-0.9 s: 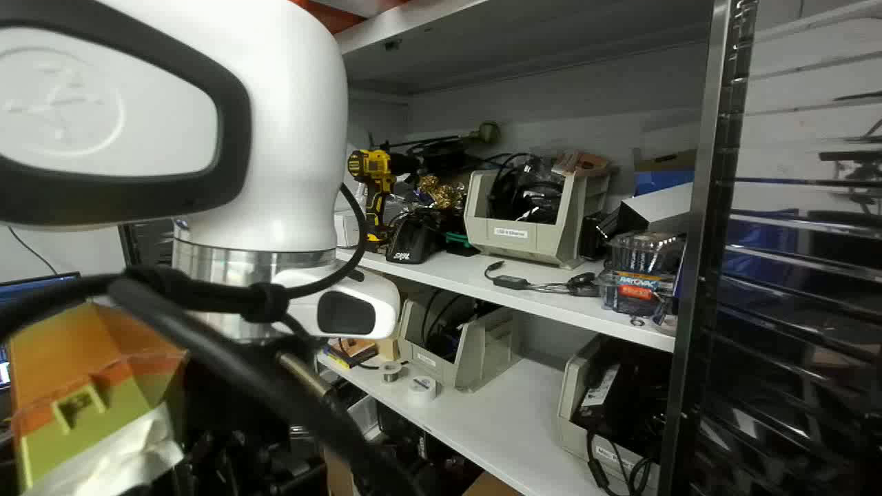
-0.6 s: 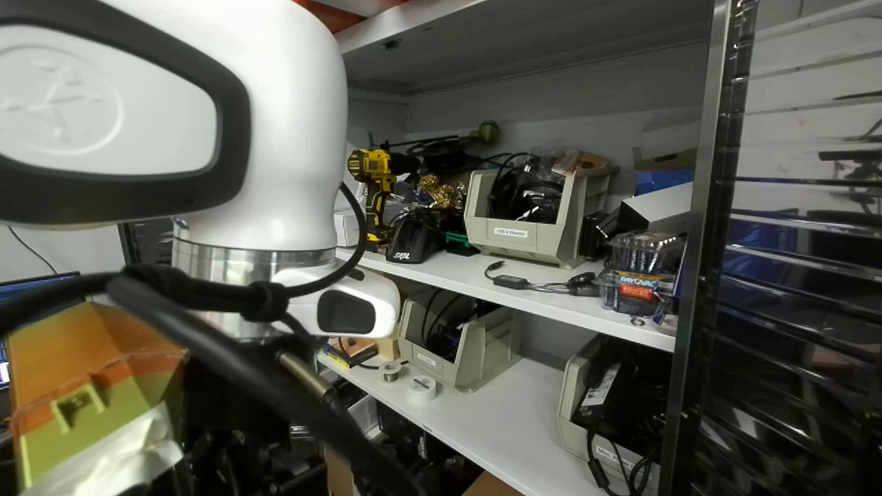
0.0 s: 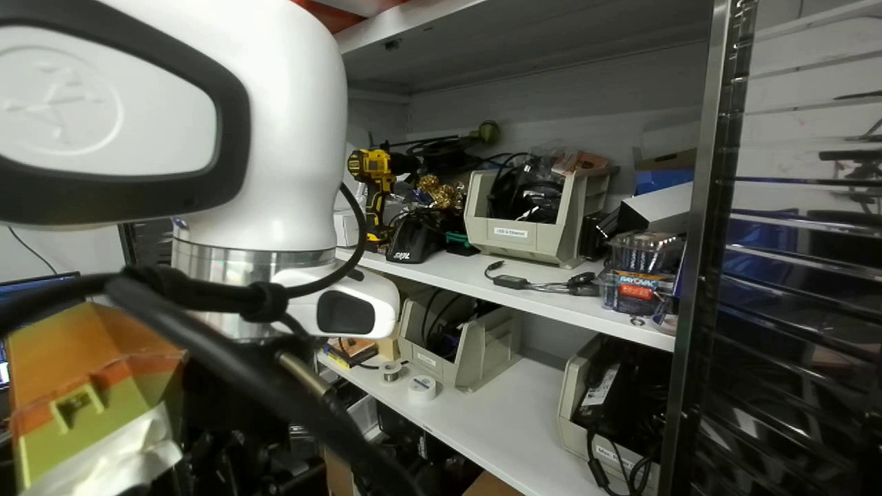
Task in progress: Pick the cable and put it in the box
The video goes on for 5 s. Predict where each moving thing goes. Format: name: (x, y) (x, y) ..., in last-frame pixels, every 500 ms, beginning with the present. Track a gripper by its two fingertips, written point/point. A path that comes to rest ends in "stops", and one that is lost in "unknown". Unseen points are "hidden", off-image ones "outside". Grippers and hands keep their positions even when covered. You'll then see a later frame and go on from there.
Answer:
black cable with inline adapter: (540, 284) (540, 284) (540, 284) (540, 284) (540, 284) (540, 284) (540, 284) (540, 284) (540, 284) (533, 285) (521, 287)
gripper: outside outside/(306, 486) (417, 452)/(391, 395) (457, 351)/(440, 311) (469, 292)/(459, 262) (496, 282)/(489, 254) (509, 282)/(503, 256) (515, 293)/(509, 270) (518, 294)/(513, 272) (517, 295)/(513, 283) (515, 294)/(512, 287)

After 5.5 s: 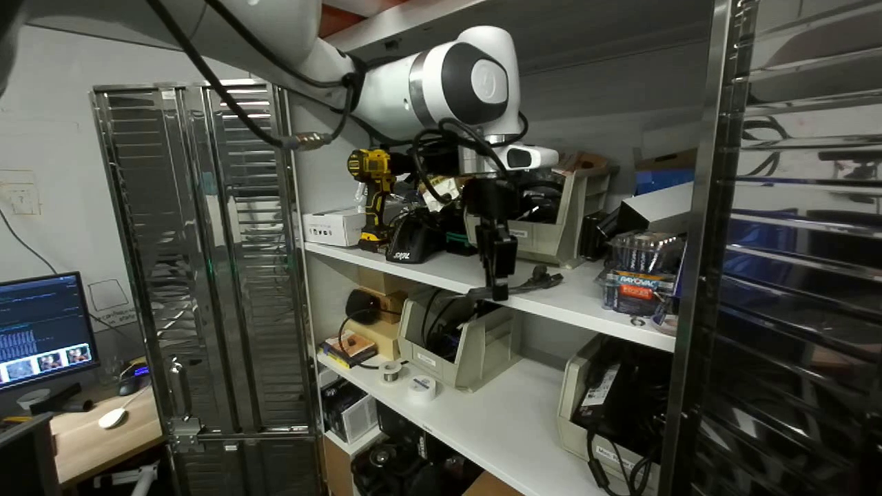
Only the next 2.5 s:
black cable with inline adapter: (509, 289) (491, 261) (473, 233) (458, 205) (490, 182) (515, 164)
gripper: (501, 301)/(495, 294) (518, 291)/(509, 282) (496, 269)/(483, 260) (467, 202)/(454, 194) (494, 158)/(481, 152) (523, 173)/(512, 167)

